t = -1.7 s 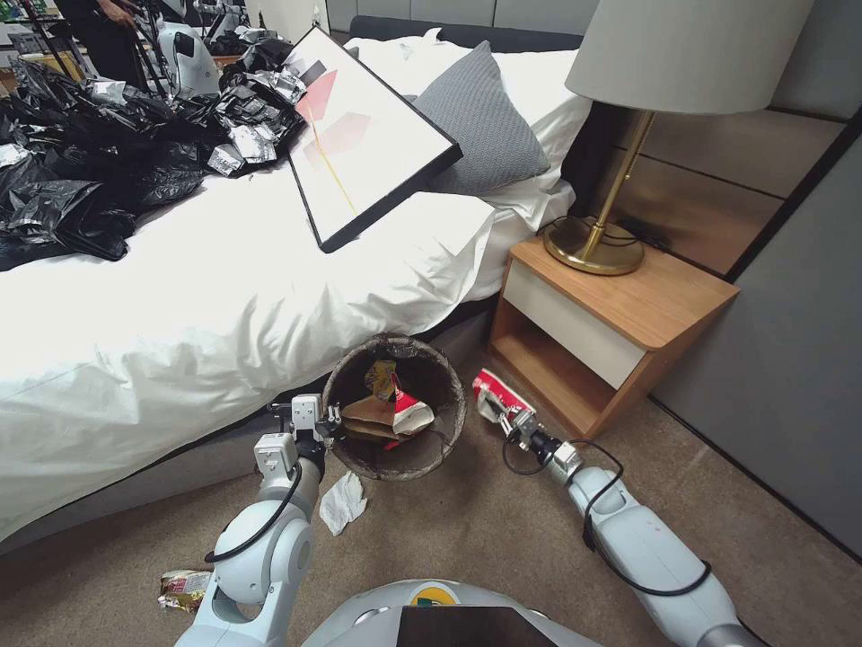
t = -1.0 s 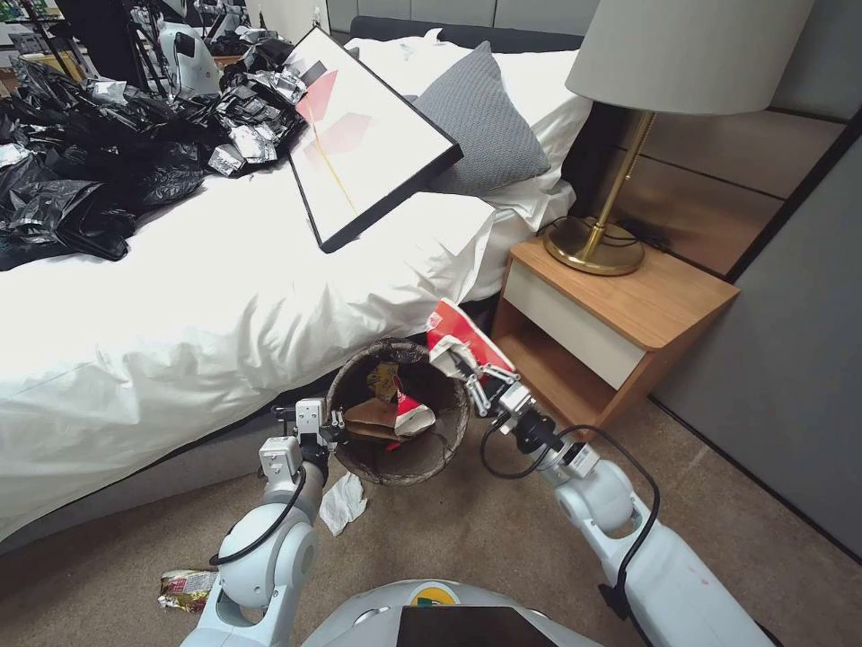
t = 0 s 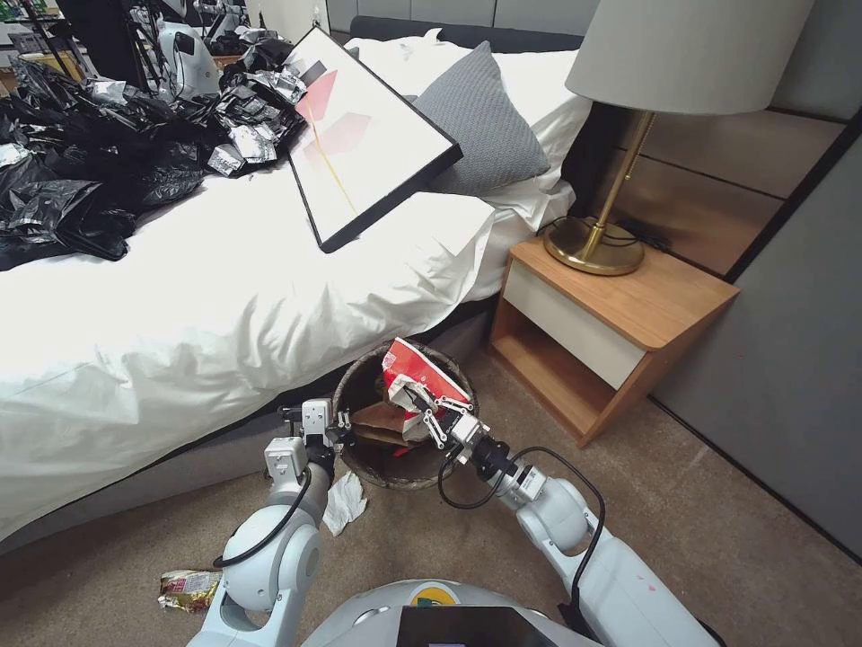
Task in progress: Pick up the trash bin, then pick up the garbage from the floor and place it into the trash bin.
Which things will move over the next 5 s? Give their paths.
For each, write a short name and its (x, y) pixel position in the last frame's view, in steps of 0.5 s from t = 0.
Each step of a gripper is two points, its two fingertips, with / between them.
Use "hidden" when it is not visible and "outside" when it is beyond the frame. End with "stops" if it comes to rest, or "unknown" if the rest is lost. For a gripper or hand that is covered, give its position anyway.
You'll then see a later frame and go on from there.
round trash bin with dark liner: (404, 415) (404, 418) (403, 421) (403, 425) (402, 432) (399, 435) (396, 437) (398, 438) stops
crushed red and white paper cup: (423, 380) (411, 400) (400, 421) (390, 438) (385, 442) (382, 444) stops
crumpled white tissue: (342, 503) (342, 503) (342, 503) (342, 503) (342, 503) (342, 503) (343, 503) (348, 502) (354, 502) (369, 499) (391, 496)
gold foil snack wrapper: (190, 590) (190, 590) (190, 590) (190, 590) (190, 590) (190, 590) (191, 589) (199, 580) (207, 571) (231, 555) (266, 534)
robot's left gripper: (349, 395)/(350, 395) (352, 402)/(352, 402) (352, 403)/(352, 403) (351, 404)/(351, 404) (348, 412)/(349, 412) (339, 412)/(339, 412) (339, 415)/(339, 415) stops
robot's right gripper: (406, 387)/(403, 390) (412, 375)/(390, 403) (423, 370)/(384, 418) (434, 358)/(392, 404) (537, 336)/(479, 344) (565, 372)/(504, 378) (556, 365)/(497, 372) (548, 360)/(490, 368) (546, 356)/(488, 365) stops

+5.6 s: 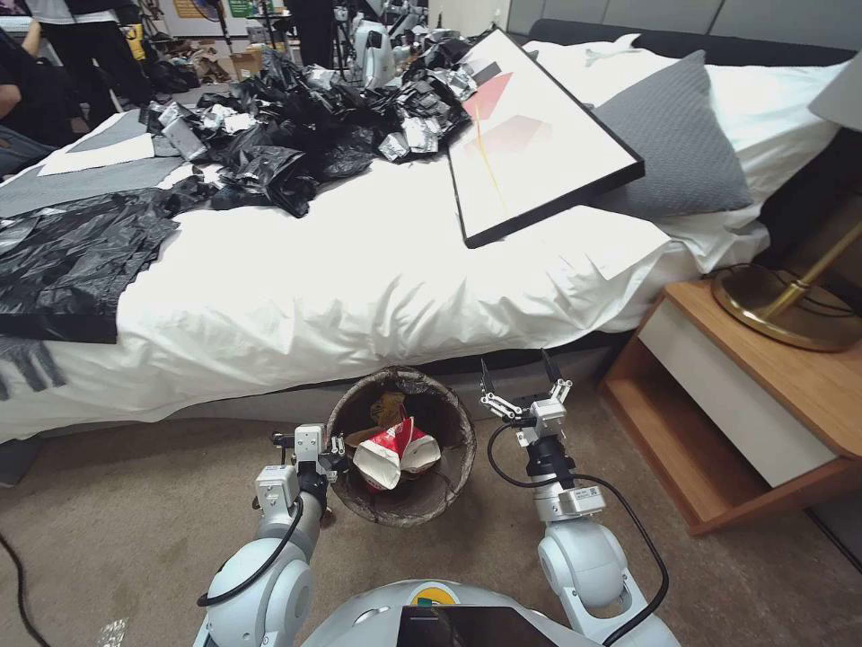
round trash bin with dark liner: (401, 446) (401, 444) (401, 442) (401, 439) (399, 436) stops
crushed red and white paper cup: (382, 453) (383, 451) (384, 450) (383, 448) (382, 445) (380, 439) stops
crumpled white tissue: (418, 492) (443, 492) (468, 492) (495, 499) (517, 508) (531, 516) stops
gold foil snack wrapper: (308, 510) (336, 497) (365, 485) (391, 476) (411, 472) (425, 471) stops
robot's right gripper: (539, 351)/(483, 362) (538, 351)/(481, 362) (537, 352)/(480, 364) (536, 351)/(479, 365) (535, 352)/(478, 367) (539, 352)/(482, 367) (544, 357)/(488, 372) (545, 405)/(494, 415) (544, 459)/(499, 463) (551, 475)/(508, 475) (553, 487)/(511, 486)

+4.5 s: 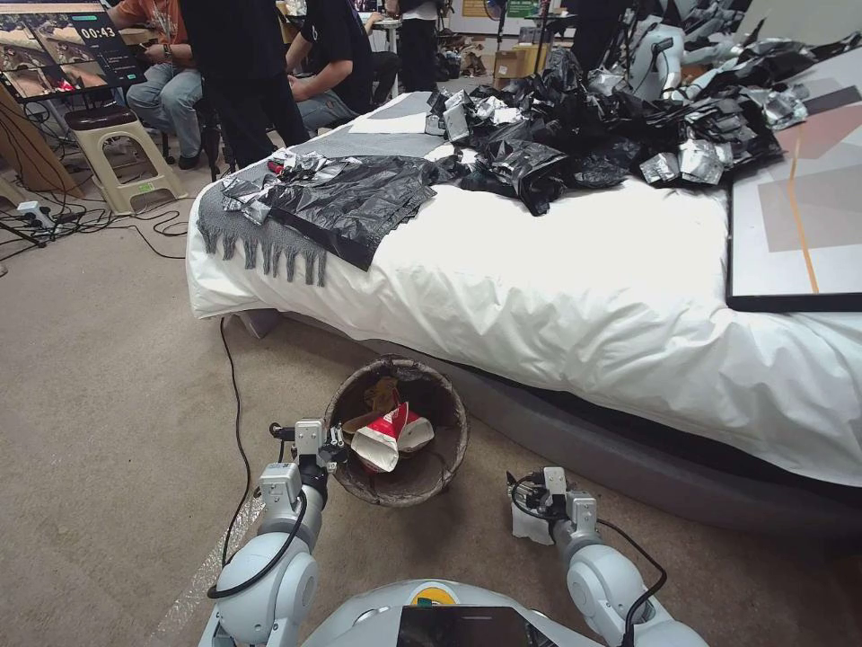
crumpled white tissue: (536, 519) (536, 519) (536, 519) (535, 518) (534, 518) (533, 515) (533, 513) (531, 493) (524, 449) (503, 396) (466, 383)
robot's right gripper: (551, 475)/(508, 475) (553, 487)/(511, 486) (552, 497)/(509, 496) (557, 511)/(514, 509) (549, 516)/(516, 514) (535, 514)/(525, 514) (532, 514)/(532, 514) (533, 507)/(533, 507) (528, 475)/(528, 475) (501, 394)/(501, 394) (459, 358)/(459, 358)

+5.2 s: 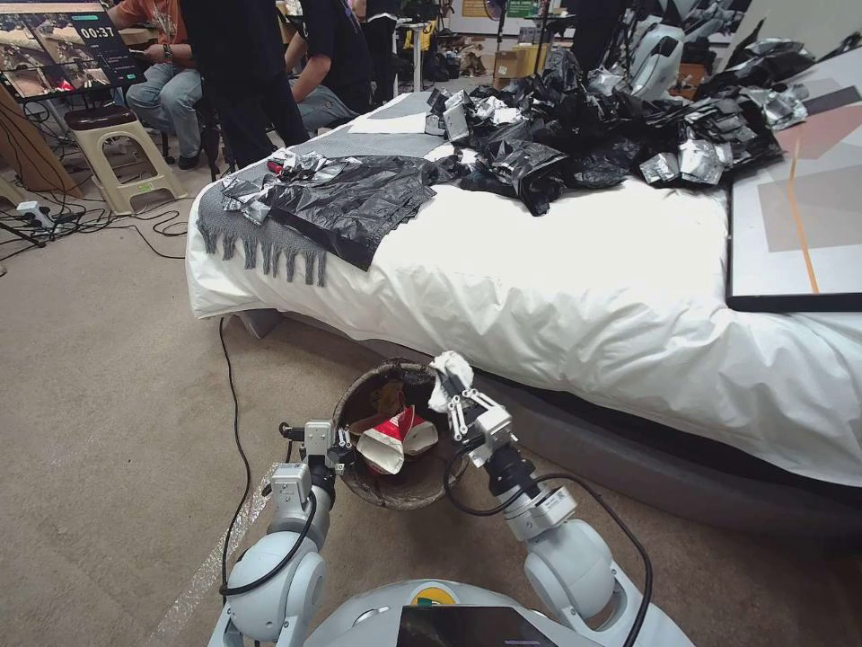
crumpled white tissue: (450, 381) (435, 393) (424, 401) (418, 410) (413, 417) (411, 415) (407, 410) (400, 403) stops
gold foil snack wrapper: (431, 470) (431, 470) (431, 470) (431, 470) (431, 470) (431, 470) (431, 470) (431, 470) (431, 470) (442, 470) (457, 472)
robot's right gripper: (440, 369)/(439, 369) (418, 385)/(418, 385) (414, 390)/(413, 392) (426, 384)/(401, 400) (440, 381)/(392, 412) (442, 382)/(394, 413) (488, 350)/(432, 371) (546, 379)/(487, 386) (554, 391)/(494, 399) stops

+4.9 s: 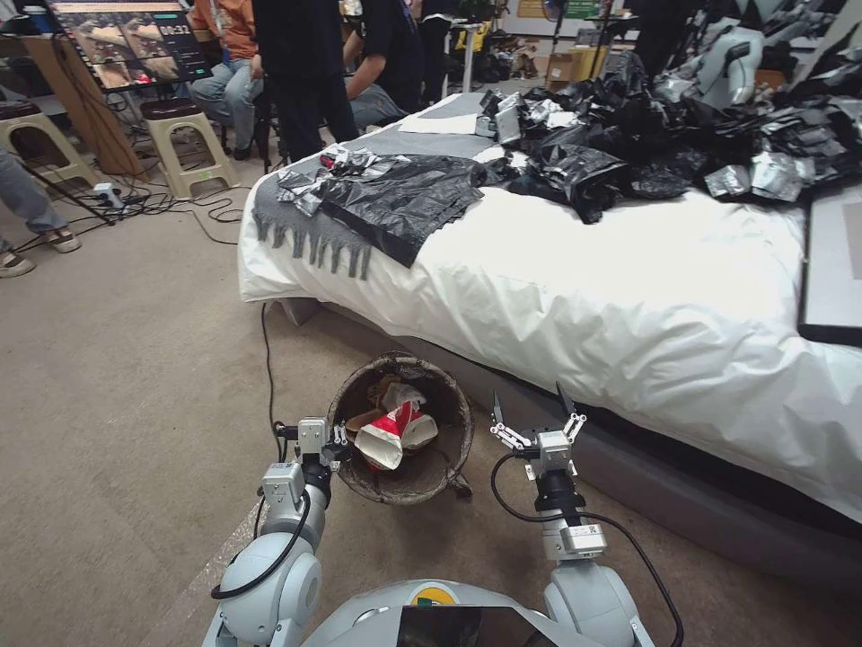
gold foil snack wrapper: (451, 470) (480, 477) (510, 484) (521, 487) (521, 487) (521, 487) (521, 486) (519, 484) stops
robot's right gripper: (554, 385)/(495, 393) (554, 384)/(495, 392) (554, 382)/(495, 390) (560, 377)/(501, 385) (563, 373)/(507, 379) (533, 397)/(488, 403) (528, 436)/(487, 440) (532, 451)/(492, 456) (536, 456)/(497, 461) (530, 466)/(501, 470) (517, 475)/(509, 476)

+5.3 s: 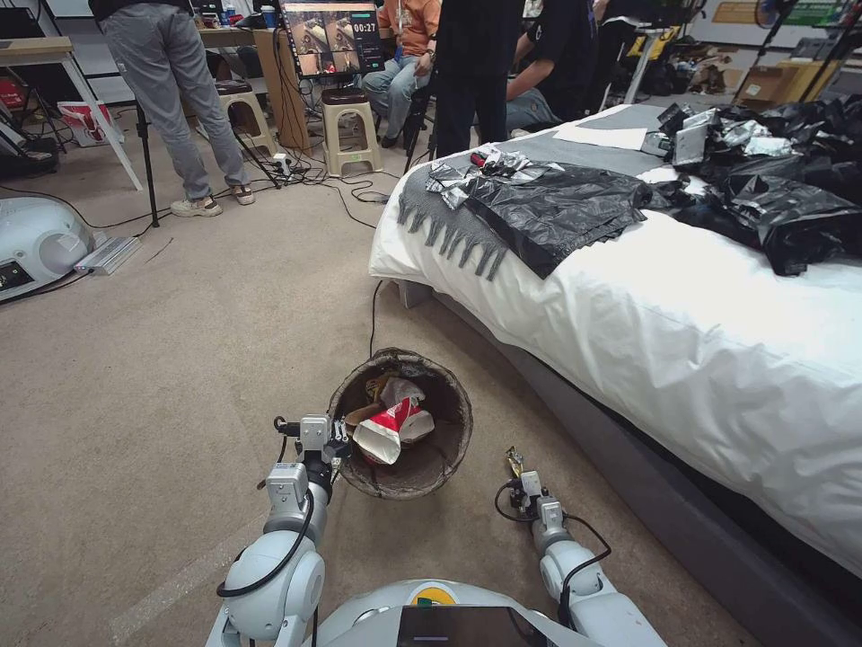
round trash bin with dark liner: (400, 423) (400, 423) (403, 437) (407, 451) stops
crushed red and white paper cup: (381, 431) (381, 431) (386, 446) (390, 463) stops
crumpled white tissue: (400, 395) (400, 395) (405, 411) (409, 430) stops
gold foil snack wrapper: (520, 479) (521, 458) (510, 377) (475, 341) (443, 355) (428, 372) (418, 388) (423, 426) (428, 454) stops
robot's left gripper: (344, 400)/(344, 400) (344, 400)/(344, 400) (345, 410)/(345, 410) (353, 432)/(353, 431) stops
robot's right gripper: (514, 476)/(514, 476) (517, 461)/(517, 461) (507, 377)/(507, 377) (464, 330)/(463, 330) (427, 350)/(427, 350) (413, 370)/(413, 370) (406, 383)/(405, 384) (417, 379)/(389, 398) (431, 374)/(383, 407) (444, 348)/(393, 379) (483, 310)/(424, 335)

